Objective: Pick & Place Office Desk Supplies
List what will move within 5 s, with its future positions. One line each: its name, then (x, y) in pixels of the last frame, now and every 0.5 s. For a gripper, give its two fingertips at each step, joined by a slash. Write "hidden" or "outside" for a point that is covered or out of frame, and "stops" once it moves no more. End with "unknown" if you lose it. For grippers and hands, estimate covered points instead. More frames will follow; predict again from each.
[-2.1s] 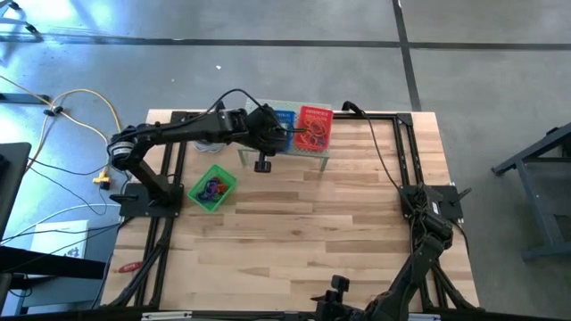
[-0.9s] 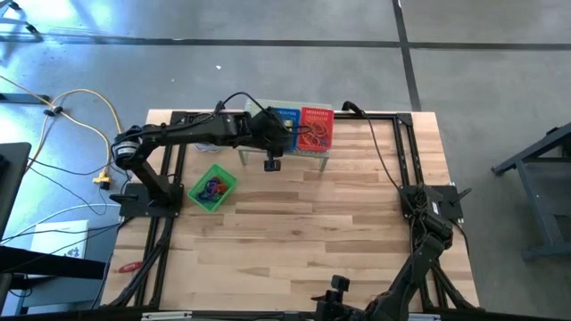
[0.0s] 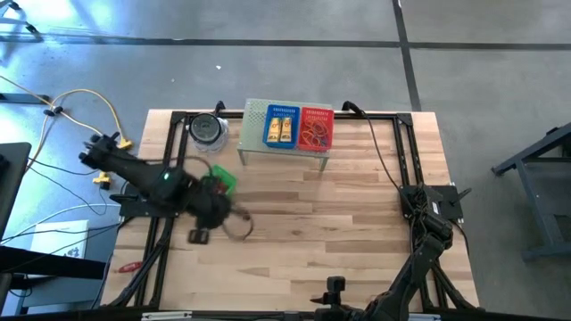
green basket with hair ties: (212, 188) (212, 188) (212, 188) (212, 188) (212, 188) (210, 187) (209, 185) (200, 185) (215, 165) (229, 147) (241, 131)
robot's left gripper: (224, 210)/(223, 218) (211, 202)/(209, 210) (202, 209)/(201, 213) (205, 206)/(204, 209) (208, 203)/(207, 207) (210, 203)/(209, 206) (207, 206)/(207, 206) (200, 205)/(200, 205) (214, 198)/(214, 198) (224, 168)/(224, 168) (236, 154)/(236, 154)

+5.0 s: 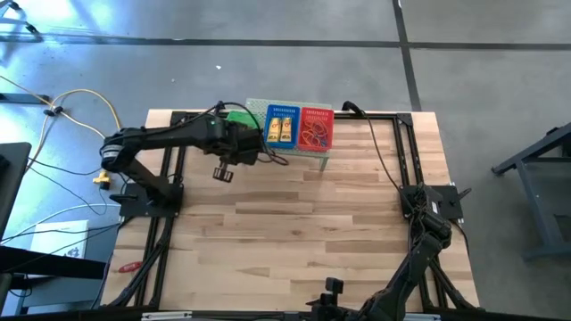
green basket with hair ties: (241, 131) (254, 128) (257, 128) (257, 127) stops
robot's left gripper: (236, 154)/(236, 154) (248, 150)/(248, 150) (251, 152)/(251, 152) (251, 150)/(251, 150) (255, 144)/(255, 144) (256, 143)/(256, 143) (256, 143)/(256, 143) (256, 142)/(256, 142) (256, 143)/(256, 143) (258, 143)/(258, 144) (258, 137)/(257, 143)

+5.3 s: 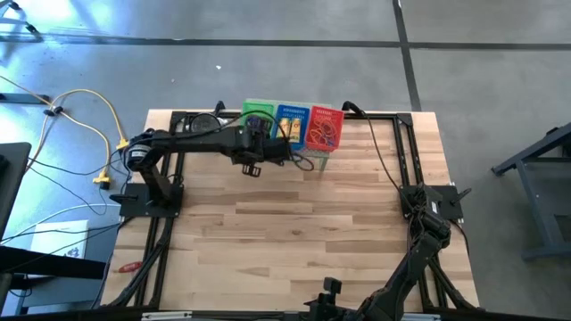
robot's left gripper: (262, 138)/(261, 144) (257, 141)/(257, 147) (220, 165)/(222, 171) (222, 186)/(222, 186) (223, 191)/(223, 191) (224, 195)/(224, 195) (226, 203)/(226, 203) (225, 207)/(225, 207) (228, 199)/(228, 199) (230, 190)/(230, 190) (230, 189)/(230, 189)
robot's right gripper: (303, 316)/(305, 304) (298, 319)/(299, 306) (316, 293)/(316, 292) (332, 292)/(332, 292) (359, 255)/(359, 255) (360, 252)/(360, 252) (361, 239)/(361, 239) (365, 242)/(365, 242) (361, 227)/(361, 227) (365, 214)/(365, 214) (362, 207)/(362, 207)

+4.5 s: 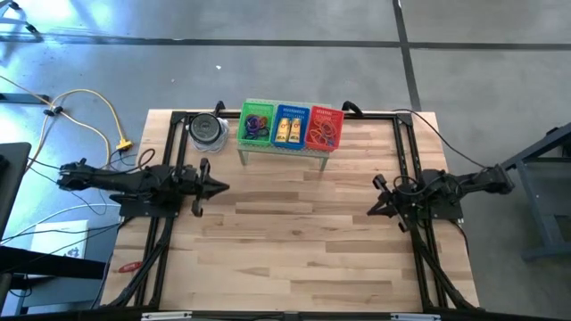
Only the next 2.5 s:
robot's right gripper: (365, 214)/(365, 214) (362, 207)/(362, 207) (358, 194)/(358, 194) stops

